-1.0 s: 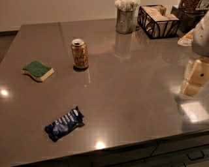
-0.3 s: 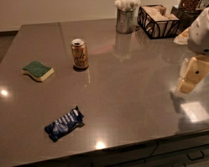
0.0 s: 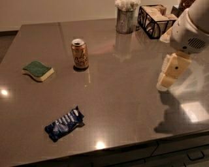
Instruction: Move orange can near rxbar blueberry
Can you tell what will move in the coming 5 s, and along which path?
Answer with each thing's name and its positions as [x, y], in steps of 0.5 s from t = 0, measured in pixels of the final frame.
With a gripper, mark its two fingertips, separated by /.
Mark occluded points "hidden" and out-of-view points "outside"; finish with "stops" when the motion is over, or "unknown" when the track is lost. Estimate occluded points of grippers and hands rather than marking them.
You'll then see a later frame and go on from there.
orange soda can: [80, 54] [80, 54] [80, 54] [80, 54] [80, 54] [80, 54] [81, 53] [81, 54] [80, 59] [80, 71] [81, 80]
robot gripper: [161, 88]/[160, 40] [129, 80]/[135, 38] [100, 73]/[109, 37] [86, 69]/[96, 37] [75, 66]/[86, 37] [74, 62]/[83, 38] [76, 57]/[82, 40] [78, 56]/[81, 43] [79, 61]/[81, 46] [80, 74]/[79, 56] [82, 83]/[80, 64]

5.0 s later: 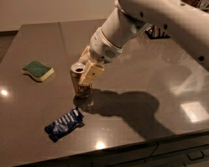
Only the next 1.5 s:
orange soda can: [81, 80] [82, 84] stops
robot gripper: [82, 83]/[80, 64] [83, 87]/[80, 68] stops

